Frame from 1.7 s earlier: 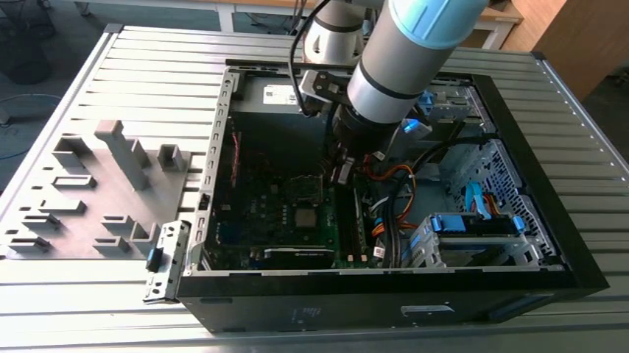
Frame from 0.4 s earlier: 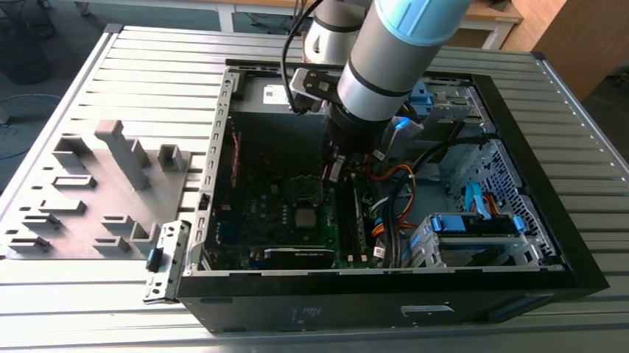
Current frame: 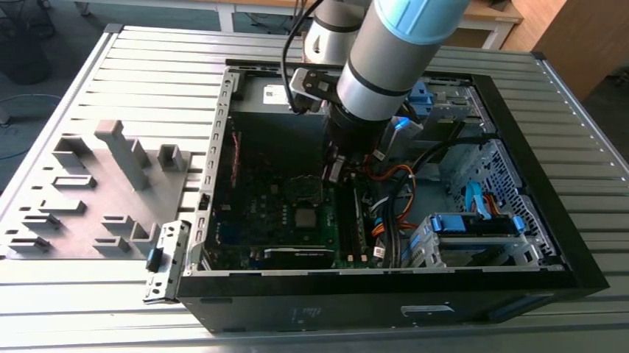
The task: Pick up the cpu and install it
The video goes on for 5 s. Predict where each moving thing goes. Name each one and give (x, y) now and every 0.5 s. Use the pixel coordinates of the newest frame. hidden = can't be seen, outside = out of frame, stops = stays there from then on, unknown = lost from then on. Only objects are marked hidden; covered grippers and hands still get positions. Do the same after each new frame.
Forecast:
metal CPU socket cover: (306, 189) (306, 190) (306, 191) (307, 192) (307, 194) (307, 195) (306, 204) (306, 211) (306, 213) stops

